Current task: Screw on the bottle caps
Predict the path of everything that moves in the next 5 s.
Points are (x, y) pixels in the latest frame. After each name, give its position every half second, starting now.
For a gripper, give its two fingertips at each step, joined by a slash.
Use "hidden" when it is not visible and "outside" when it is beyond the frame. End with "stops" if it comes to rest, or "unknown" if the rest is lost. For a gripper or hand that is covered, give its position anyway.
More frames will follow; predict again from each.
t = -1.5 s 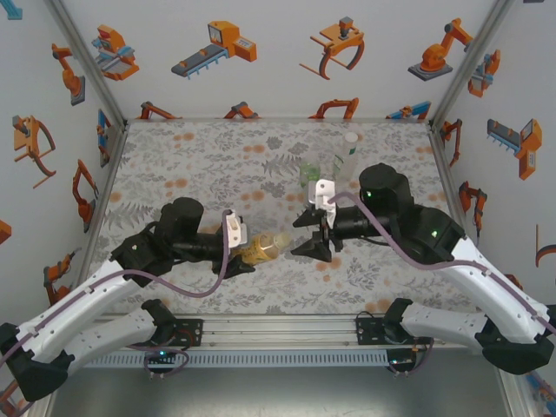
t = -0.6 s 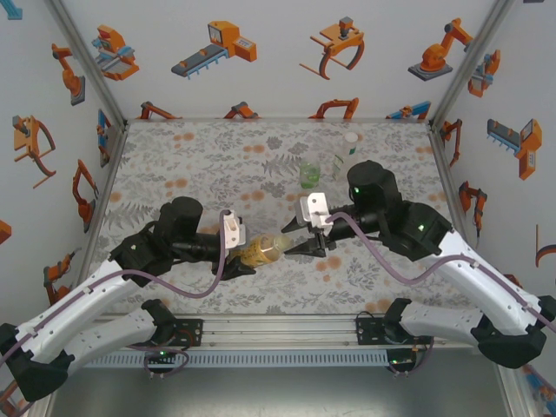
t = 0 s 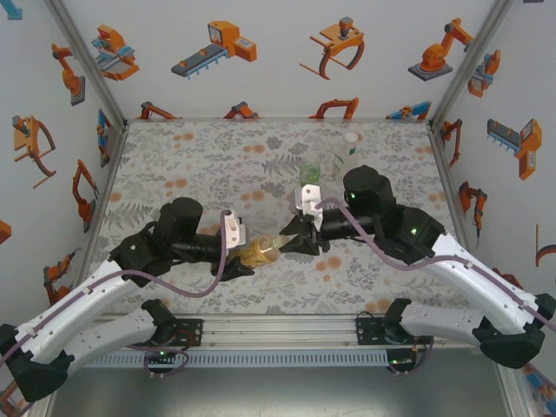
robot's right gripper: (280, 246)/(279, 238) (282, 234)/(287, 235) (281, 229)/(291, 232) (284, 243)/(287, 228) (285, 253)/(282, 238) (282, 251)/(282, 242) (280, 234)/(284, 234) (281, 230)/(289, 234) (289, 225)/(297, 217) (288, 249)/(286, 231) (285, 254)/(282, 241)

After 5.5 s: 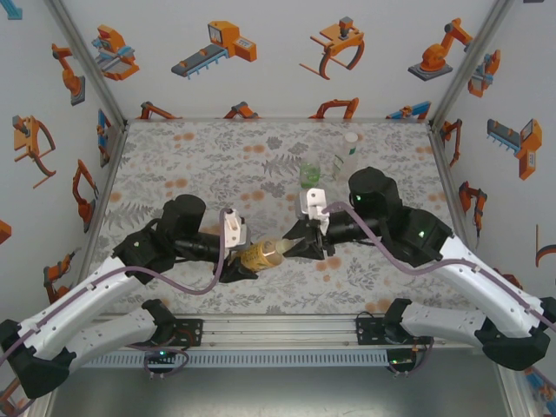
yellow-labelled bottle: (261, 255) (261, 248) (261, 241) (284, 225) (297, 211) (308, 198) (317, 187) stops
pale yellow bottle cap: (285, 246) (285, 238) (284, 229) (301, 205) (309, 190) (316, 177) (321, 166) stops
robot's left gripper: (259, 259)/(258, 276) (256, 249)/(257, 265) (255, 243)/(257, 259) (245, 237)/(250, 260) (235, 242)/(242, 265) (231, 245)/(238, 267) (229, 244)/(238, 267) (227, 236)/(242, 264) (211, 214)/(236, 229) (178, 206)/(206, 211) (170, 214)/(196, 215)
robot's right gripper: (283, 252)/(282, 243) (280, 236)/(285, 234) (282, 229)/(288, 231) (299, 207)/(306, 208) (312, 174)/(319, 173) (316, 164)/(323, 163) (313, 166)/(328, 163) (318, 163)/(348, 158) (368, 193)/(400, 193) (383, 215)/(412, 217) (384, 207)/(410, 213)

